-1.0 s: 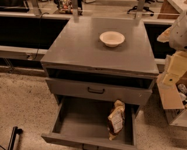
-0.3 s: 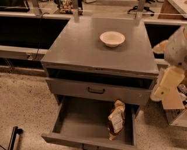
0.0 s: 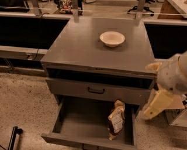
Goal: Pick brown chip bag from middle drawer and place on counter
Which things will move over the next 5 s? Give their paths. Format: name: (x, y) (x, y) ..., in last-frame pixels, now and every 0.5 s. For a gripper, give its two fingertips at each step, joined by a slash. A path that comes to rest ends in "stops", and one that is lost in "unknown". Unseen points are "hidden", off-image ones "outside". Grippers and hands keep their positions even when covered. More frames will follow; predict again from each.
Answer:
brown chip bag: (116, 120) (116, 120) (116, 120) (116, 120) (116, 120) (116, 120) (116, 120) (116, 120) (115, 120) (111, 118) (111, 114)
robot gripper: (143, 117)/(146, 68) (139, 122)/(148, 79) (129, 126)/(144, 92) (121, 136)/(139, 106) (119, 134)/(139, 108) (111, 138)/(132, 115) (111, 133)/(134, 112) (112, 126)/(133, 109) (112, 120)/(123, 111) (110, 119)/(119, 112) (111, 117)/(119, 113)

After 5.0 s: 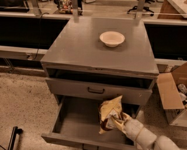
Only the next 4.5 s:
brown chip bag: (111, 114) (119, 116) (129, 110) (140, 91) (148, 67) (144, 50) (143, 41) (143, 38) (141, 39) (131, 42)
robot gripper: (111, 117)/(119, 113) (122, 123)/(129, 117) (131, 118)/(141, 109) (144, 94)/(154, 86) (151, 67)/(161, 61) (146, 46)/(156, 40) (144, 37)/(154, 32) (144, 33)/(153, 29) (141, 33)/(151, 30) (137, 36)/(146, 32)

